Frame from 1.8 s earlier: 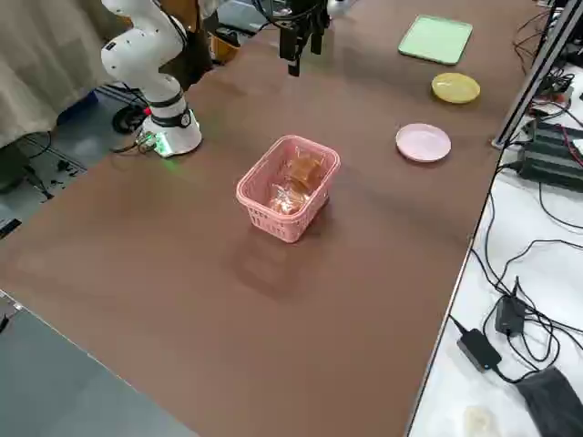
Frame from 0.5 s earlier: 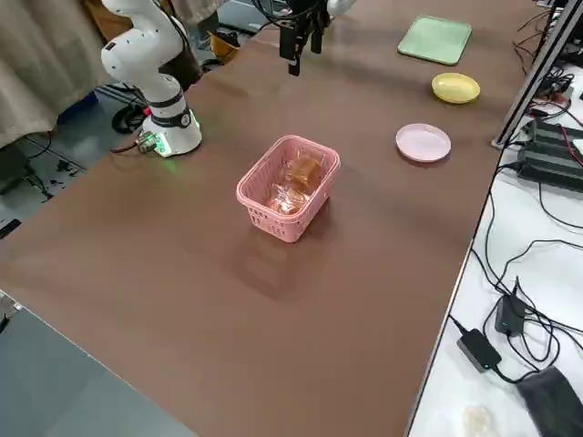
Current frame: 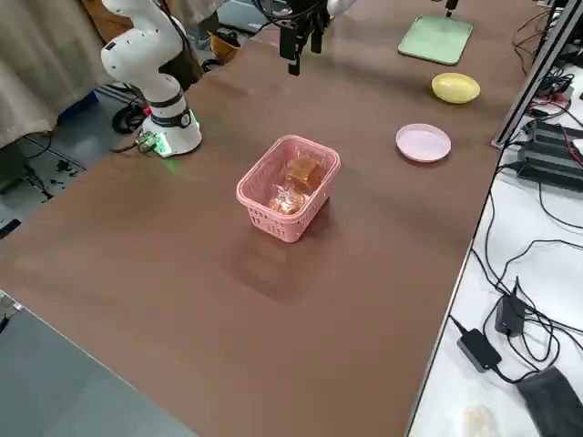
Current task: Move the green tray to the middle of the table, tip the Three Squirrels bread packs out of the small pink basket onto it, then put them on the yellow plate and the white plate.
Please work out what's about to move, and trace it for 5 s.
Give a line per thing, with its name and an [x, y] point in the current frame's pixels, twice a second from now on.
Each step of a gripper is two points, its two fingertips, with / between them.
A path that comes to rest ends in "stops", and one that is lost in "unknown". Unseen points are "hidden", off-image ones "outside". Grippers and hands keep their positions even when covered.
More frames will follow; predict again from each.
green tray: [435, 39] [432, 37] [429, 35] [426, 33] [409, 44] [391, 54] [376, 66] [364, 77] [363, 81] [362, 84] [361, 87]
robot's left gripper: [450, 15]/[449, 7] [445, 23]/[444, 16] [444, 21]/[444, 20] [429, 15]/[430, 15] [415, 15]/[416, 14] [407, 29]/[407, 28] [393, 42]/[394, 42] [383, 50]/[384, 49] [386, 51]/[390, 48] [433, 15]/[436, 8] outside
robot's right gripper: [295, 73]/[315, 53] [295, 73]/[315, 53] [295, 73]/[315, 53] [295, 73]/[315, 53] [295, 73]/[315, 53] [295, 73]/[315, 53] [295, 73]/[315, 53] [296, 72]/[316, 52] [303, 85]/[320, 65] [310, 115]/[321, 96] [309, 135]/[319, 117]

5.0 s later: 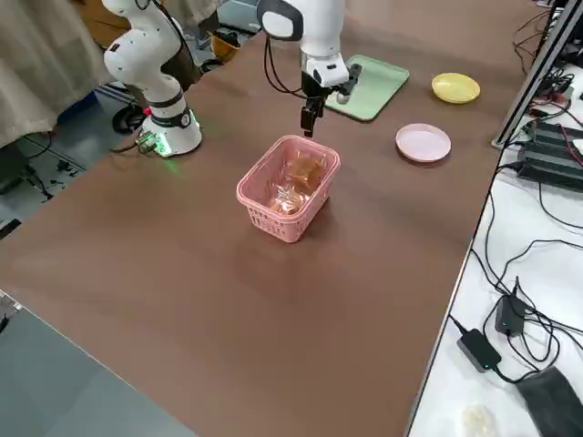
pink plastic basket: [288, 188] [288, 188] [288, 187] [289, 187] [290, 186] [307, 178] [327, 161] [345, 114] [359, 79] [367, 63] [376, 47]
wrapped bread pack: [304, 169] [304, 169] [304, 169] [304, 169] [303, 168] [316, 160] [333, 142] [352, 98] [366, 68] [374, 57] [382, 46]
wrapped bread pack: [285, 202] [285, 202] [286, 202] [286, 201] [287, 200] [304, 195] [324, 181] [340, 137] [353, 104] [360, 87] [368, 69]
wrapped bread pack: [295, 188] [295, 188] [296, 188] [296, 187] [297, 187] [312, 181] [330, 167] [349, 124] [363, 91] [369, 74] [376, 57]
wrapped bread pack: [307, 177] [307, 177] [307, 176] [308, 176] [308, 175] [319, 168] [334, 152] [353, 109] [368, 76] [376, 59] [383, 43]
robot's right gripper: [309, 135]/[319, 117] [308, 150]/[316, 133] [303, 155]/[312, 139] [302, 155]/[310, 142] [306, 157]/[309, 152] [311, 154]/[312, 153] [328, 131]/[328, 130] [349, 90]/[350, 88] [367, 36]/[368, 34] [376, 19]/[376, 17] [383, 11]/[384, 9]

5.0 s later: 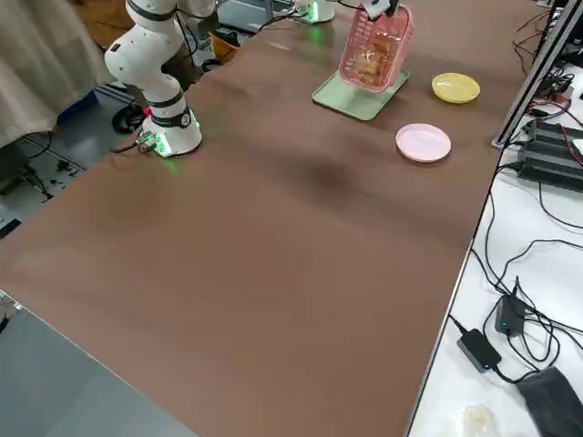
pink plastic basket: [376, 47] [382, 33] [382, 31] [381, 29] [382, 25] [384, 28] [386, 32] [385, 33] [382, 34] [383, 31] [387, 27]
wrapped bread pack: [382, 46] [384, 42] [378, 46] [373, 65] [369, 89] [370, 94] [370, 100] stops
wrapped bread pack: [368, 69] [373, 54] [373, 53] [373, 51] [375, 47] [375, 50] [376, 53] [370, 62] [361, 75] [345, 83] [334, 87]
wrapped bread pack: [376, 57] [382, 41] [382, 39] [381, 38] [381, 36] [383, 40] [385, 43] [380, 51] [371, 61] [368, 69] [367, 74]
wrapped bread pack: [383, 43] [389, 28] [388, 27] [387, 25] [388, 23] [389, 26] [391, 30] [390, 35] [388, 41] [387, 45] [387, 50]
robot's right gripper: [383, 11]/[384, 9] outside outside outside outside outside outside outside [375, 1]/outside [375, 1]/[375, 0] outside

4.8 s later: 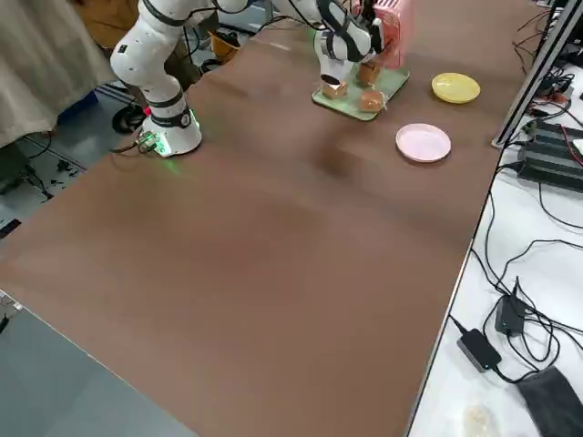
pink plastic basket: [383, 28] [391, 25] [399, 22] [406, 19] [403, 25] [399, 30] [395, 36] [375, 61] [346, 91] [322, 117] [314, 132]
wrapped bread pack: [387, 47] [387, 55] [387, 63] [387, 71] stops
robot's left gripper: outside outside outside outside outside outside [420, 23]/[432, 16] [391, 52]/[406, 46] [382, 72]/[396, 63] [378, 75]/[392, 67] [378, 77]/[390, 67]
robot's right gripper: outside outside [384, 1]/outside outside outside outside outside [376, 14]/[376, 12] [353, 58]/[353, 56] [329, 91]/[330, 89] [325, 110]/[326, 109]

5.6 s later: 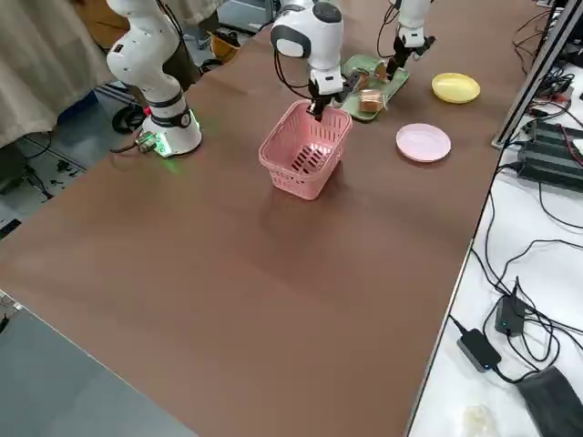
wrapped bread pack: [361, 78] [360, 79] [360, 79] [359, 79] [359, 79] [359, 79] [358, 76] [357, 74] [357, 71] [361, 67] [365, 63]
robot's left gripper: [389, 79]/[400, 68] [400, 78]/[410, 67] [399, 69]/[410, 57] [350, 71]/[366, 60] [346, 74]/[362, 64] [349, 76]/[365, 67] [350, 82]/[366, 72] [350, 81]/[366, 71] [344, 73]/[361, 63] [354, 68]/[369, 57] [360, 60]/[376, 48]
robot's right gripper: [319, 120]/[320, 119] [318, 122]/[319, 120] [322, 115]/[332, 100] [338, 79]/[354, 60] [311, 53]/[331, 34] [309, 52]/[328, 33] [307, 57]/[326, 37] stops

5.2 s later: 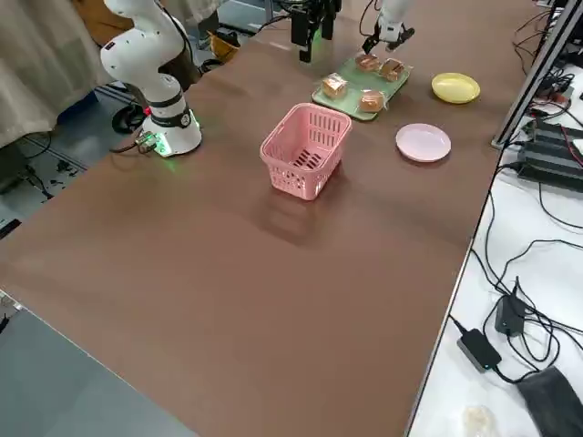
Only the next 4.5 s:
robot's left gripper: [366, 53]/[382, 41] [349, 59]/[365, 49] [340, 75]/[356, 66] [338, 79]/[353, 70] [338, 80]/[353, 70] [363, 77]/[376, 65] [374, 90]/[386, 79] [371, 96]/[382, 84] [375, 80]/[388, 68] [399, 36]/[411, 24]

